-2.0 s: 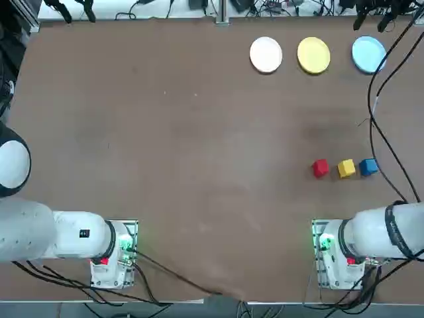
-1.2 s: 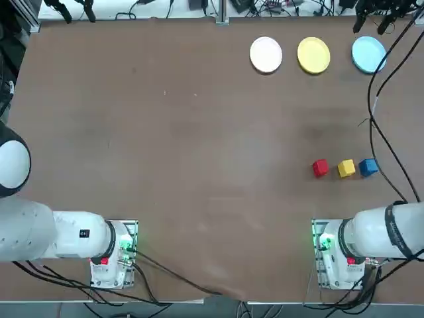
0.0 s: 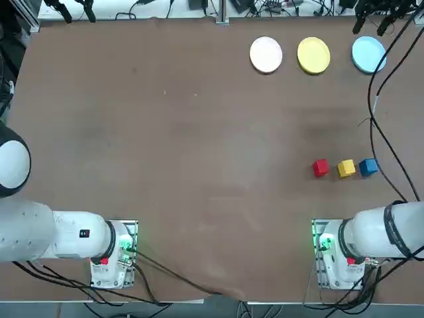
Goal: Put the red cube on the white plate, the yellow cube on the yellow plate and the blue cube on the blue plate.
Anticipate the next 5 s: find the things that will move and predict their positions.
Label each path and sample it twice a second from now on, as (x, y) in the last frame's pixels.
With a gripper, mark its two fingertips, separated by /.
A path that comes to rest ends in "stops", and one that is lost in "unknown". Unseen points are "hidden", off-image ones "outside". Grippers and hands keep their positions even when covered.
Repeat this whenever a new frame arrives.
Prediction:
right gripper: (355, 33)/(380, 35) (354, 50)/(378, 52) (339, 87)/(361, 87) (329, 126)/(348, 125) (325, 151)/(343, 150) (321, 162)/(338, 162) (317, 164)/(333, 163) (316, 164)/(333, 163) (315, 166)/(331, 165) (315, 169)/(330, 167) (314, 171)/(329, 168)

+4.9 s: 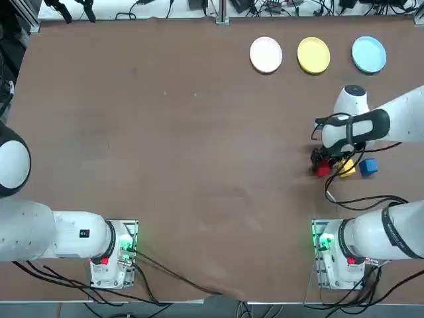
red cube: (323, 168) (320, 152) (317, 121) (299, 76) (283, 52) (274, 48) (271, 52) (269, 55) stops
right gripper: (315, 170)/(330, 168) (312, 155)/(327, 153) (309, 124)/(325, 122) (292, 78)/(307, 75) (276, 54)/(290, 53) (267, 51)/(281, 50) (264, 54)/(278, 53) (263, 57)/(277, 56) (262, 55)/(277, 56) (267, 44)/(283, 47) (287, 28)/(305, 30)

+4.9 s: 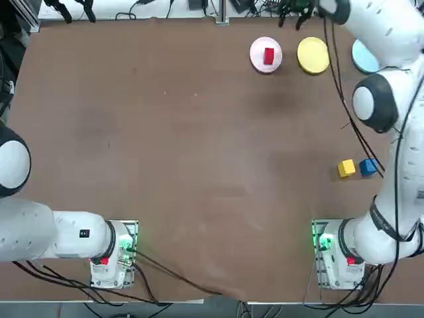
right gripper: (280, 26)/(297, 29) (308, 33)/(327, 34) (335, 39)/(357, 39) (341, 74)/(362, 75) (347, 108)/(367, 109) (345, 130)/(365, 132) (342, 148)/(360, 149) (341, 156)/(358, 157) (340, 160)/(358, 161) (339, 162)/(356, 163) (338, 164)/(355, 164)

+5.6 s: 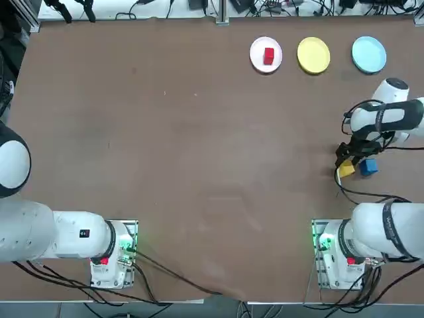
yellow cube: (346, 168) (346, 168) (348, 166) (355, 147) (356, 97) (341, 76) (327, 54) (312, 47) (313, 50) (313, 52) (314, 55)
right gripper: (338, 166)/(354, 165) (337, 169)/(354, 166) (340, 167)/(356, 164) (347, 148)/(364, 145) (346, 99)/(365, 95) (333, 77)/(350, 74) (319, 56)/(336, 52) (305, 48)/(320, 47) (305, 51)/(321, 50) (305, 54)/(320, 52) (306, 56)/(321, 54)

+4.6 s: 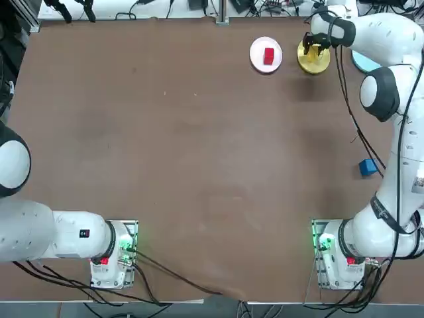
right gripper: (305, 54)/(320, 53) (307, 56)/(321, 54) (307, 56)/(322, 55) (307, 54)/(322, 54) (315, 37)/(331, 38) (332, 31)/(351, 31) (357, 36)/(379, 35) (377, 56)/(400, 58) (370, 95)/(390, 98) (362, 131)/(380, 132) (366, 144)/(384, 146)

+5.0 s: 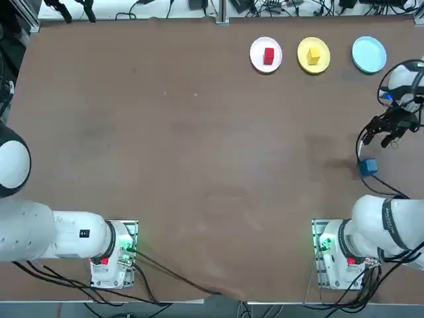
blue cube: (368, 167) (368, 167) (368, 167) (368, 167) (369, 167) (369, 167) (370, 166) (373, 141) (377, 106) (380, 72) (381, 50)
right gripper: (366, 144)/(384, 146) (362, 155)/(378, 158) (361, 158)/(378, 160) (362, 161)/(379, 163) (363, 163)/(380, 167) (363, 165)/(379, 168) (362, 167)/(379, 169) (365, 142)/(381, 143) (368, 110)/(385, 108) (371, 77)/(388, 74) (372, 56)/(389, 52)

